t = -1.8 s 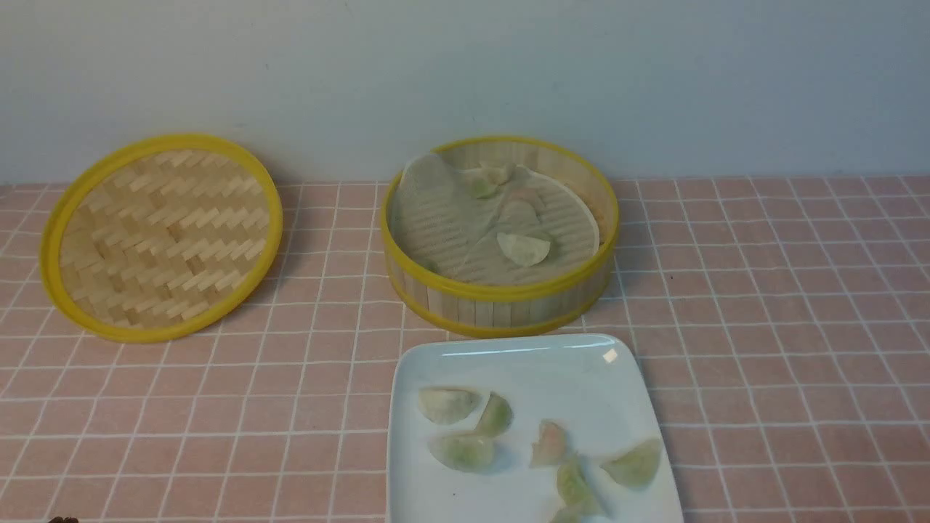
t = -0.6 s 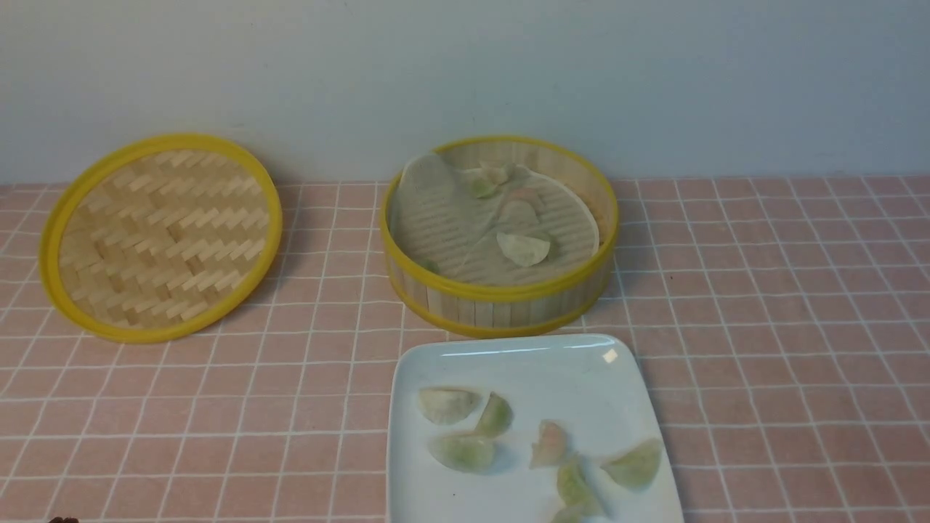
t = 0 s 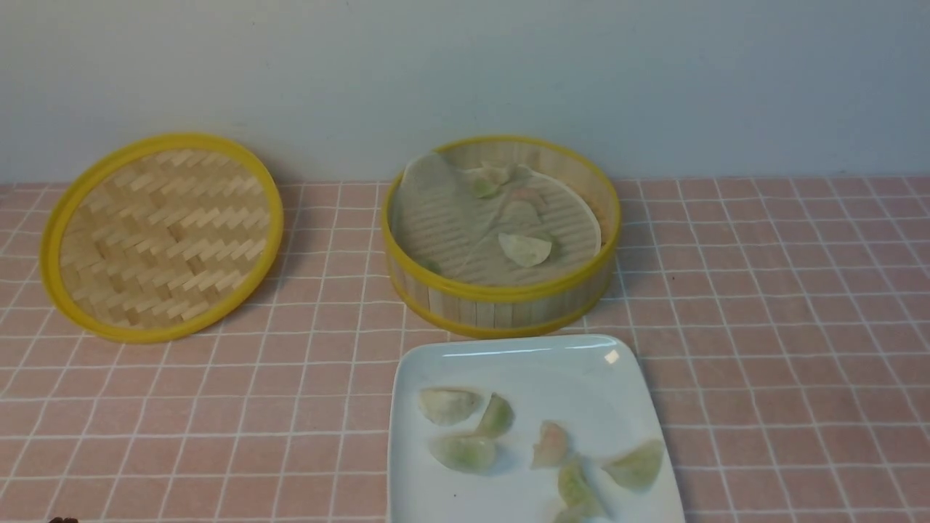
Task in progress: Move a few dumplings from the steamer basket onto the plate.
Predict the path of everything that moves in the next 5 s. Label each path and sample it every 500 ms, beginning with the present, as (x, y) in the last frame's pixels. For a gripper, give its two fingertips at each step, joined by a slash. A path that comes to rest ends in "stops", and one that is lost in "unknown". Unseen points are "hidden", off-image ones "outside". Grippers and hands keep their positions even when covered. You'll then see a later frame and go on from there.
pale white dumpling: (523, 248) (523, 248) (523, 248) (523, 250) (522, 252) (526, 282) (532, 319) (533, 395) (563, 410) (578, 408) (578, 408)
light green dumpling: (519, 219) (519, 219) (519, 219) (519, 219) hidden hidden (541, 241) (541, 241) (541, 241) (543, 238) (547, 209)
robot's right gripper: outside (893, 217)/(894, 217) (607, 198)/(608, 197) (526, 233)/(550, 218) (522, 258)/(548, 241) (537, 219)/(545, 213) (549, 262)/(559, 257) (550, 397)/(570, 389) (503, 231)/(543, 206) (532, 237)/(566, 216) (545, 212)/(558, 205)

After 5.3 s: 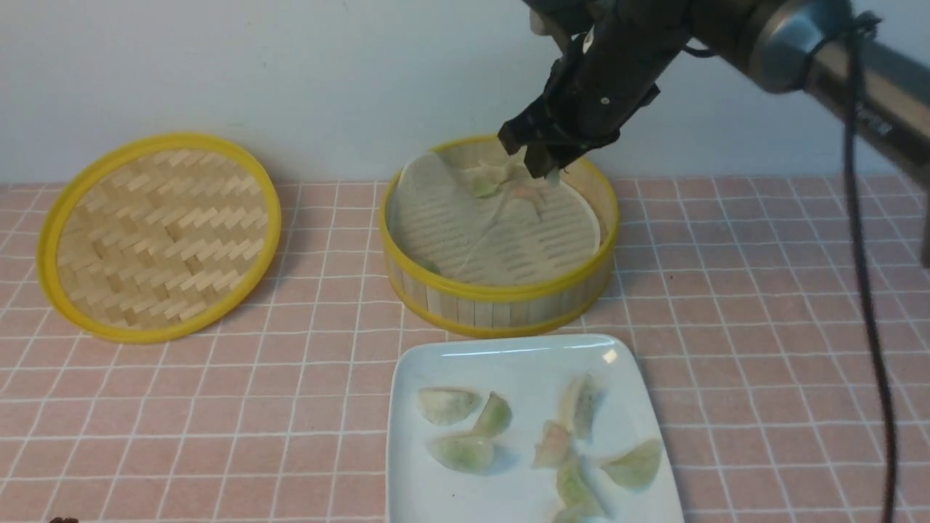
light green dumpling: (548, 170) hidden (525, 485) stops
robot's right gripper: (536, 165)/(551, 160) (550, 404)/(567, 394) (504, 456)/(552, 428) (676, 202)/(677, 202) outside outside outside outside outside stops

